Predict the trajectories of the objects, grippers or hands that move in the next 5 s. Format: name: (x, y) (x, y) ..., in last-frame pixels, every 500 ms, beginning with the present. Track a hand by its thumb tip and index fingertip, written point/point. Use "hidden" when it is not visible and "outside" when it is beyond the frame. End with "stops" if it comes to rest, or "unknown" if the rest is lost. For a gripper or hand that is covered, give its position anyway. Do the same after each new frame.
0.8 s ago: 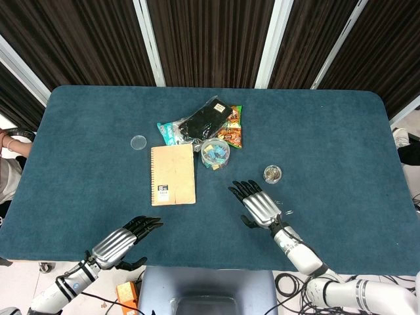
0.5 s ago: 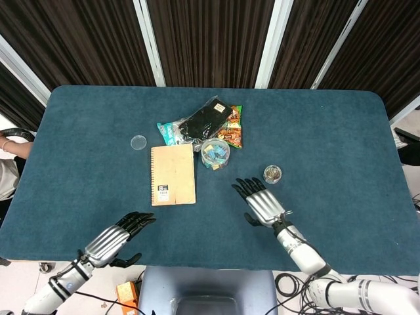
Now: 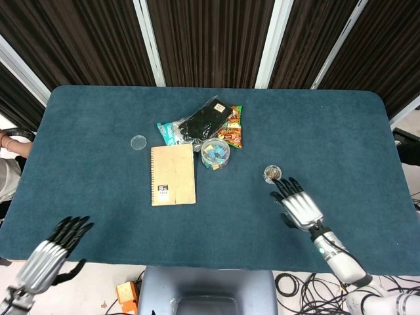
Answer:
left robot hand: (85, 261)/(94, 224) (77, 281)/(85, 245) (78, 280)/(86, 245) (77, 280)/(86, 245) (75, 279)/(84, 244) (75, 279)/(84, 243) (77, 277)/(85, 241) (76, 274)/(85, 238) stops
right robot hand: (282, 214)/(271, 193) (288, 213)/(283, 200) (287, 211)/(284, 201) (287, 211)/(285, 201) (288, 211)/(286, 201) (289, 209)/(288, 199) (288, 193)/(288, 181) (282, 174)/(282, 162) (277, 174)/(275, 160) (281, 185)/(279, 171) (284, 202)/(281, 188)

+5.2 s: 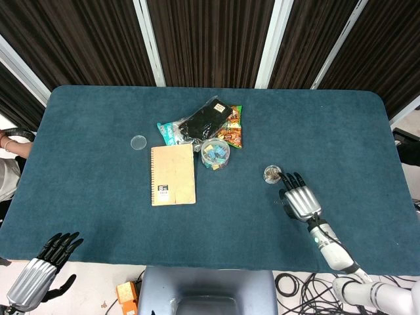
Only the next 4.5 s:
metal paper clip: (278, 202) (278, 202) (278, 202) (278, 204) (279, 205) (280, 203) hidden (274, 177) stops
left robot hand: (75, 275)/(83, 240) (73, 275)/(81, 240) (72, 275)/(80, 239) (72, 275)/(80, 239) (72, 275)/(80, 239) (71, 275)/(79, 239) (72, 274)/(80, 238) (72, 272)/(80, 237) (72, 272)/(80, 236) (67, 269)/(73, 233)
right robot hand: (284, 205)/(281, 191) (280, 205)/(277, 192) (279, 203)/(276, 192) (278, 203)/(276, 193) (280, 204)/(278, 194) (281, 203)/(279, 192) (279, 188)/(278, 175) (276, 177)/(276, 164) (279, 177)/(278, 162) (297, 191)/(292, 167)

